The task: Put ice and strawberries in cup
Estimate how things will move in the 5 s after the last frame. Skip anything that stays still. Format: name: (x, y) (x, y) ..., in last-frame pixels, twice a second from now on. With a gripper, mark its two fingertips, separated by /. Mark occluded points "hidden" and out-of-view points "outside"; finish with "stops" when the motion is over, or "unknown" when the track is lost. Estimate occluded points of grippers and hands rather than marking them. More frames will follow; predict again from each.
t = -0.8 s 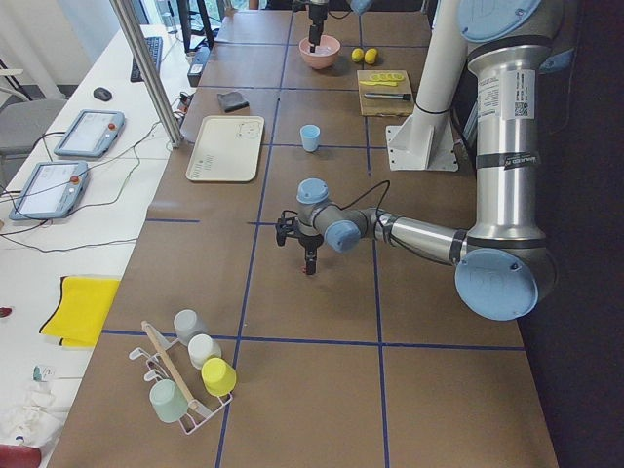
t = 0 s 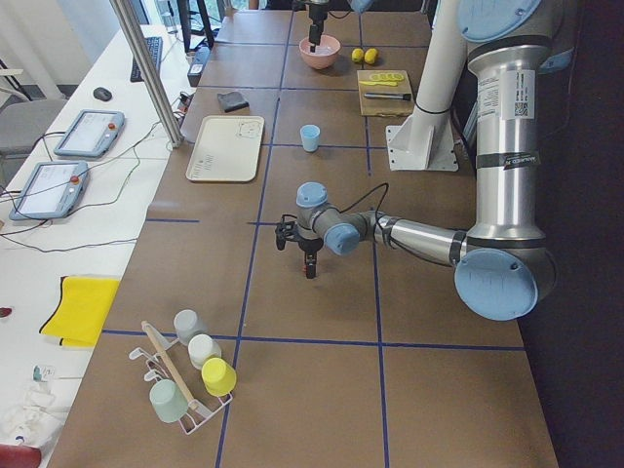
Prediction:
small red strawberry: (307, 269) (307, 269) (307, 266) (306, 247) (305, 193) (304, 138) hidden hidden hidden hidden hidden
robot's left gripper: (311, 277)/(311, 257) (311, 276)/(311, 262) (310, 273)/(310, 266) (308, 256)/(309, 248) (300, 181)/(300, 174) (306, 132)/(306, 126) (307, 128)/(307, 122) (309, 129)/(309, 123) (311, 131)/(311, 120) (306, 136)/(306, 121) (292, 177)/(299, 160)
robot's right gripper: (308, 50)/(312, 43) (308, 50)/(312, 43) (308, 50)/(312, 43) (308, 49)/(313, 42) (309, 42)/(313, 35) (311, 30)/(313, 22) (312, 28)/(313, 20) (312, 28)/(313, 20) (312, 28)/(313, 20) (310, 25)/(312, 17) (302, 11)/(302, 3)

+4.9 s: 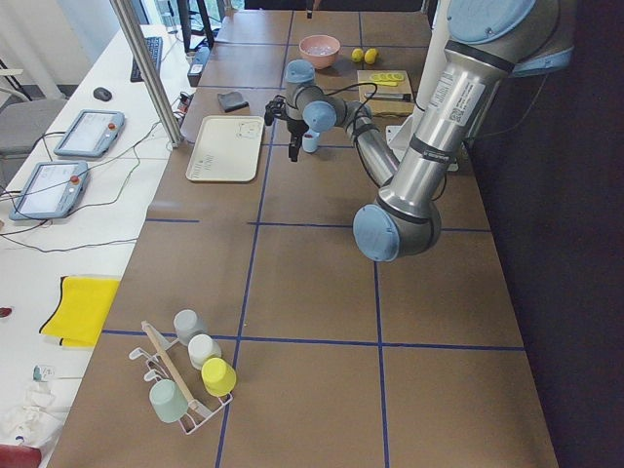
robot's left gripper: (295, 162)/(300, 146) (285, 221)/(297, 202) (286, 290)/(301, 264) (316, 336)/(324, 297) (328, 344)/(329, 305) (324, 353)/(327, 315) (320, 356)/(326, 318) (317, 352)/(323, 315) (312, 348)/(319, 311) (310, 347)/(318, 311) (308, 341)/(316, 305)
robot's right gripper: (304, 15)/(305, 8) (304, 1)/outside outside outside outside (317, 2)/outside (317, 4)/outside stops

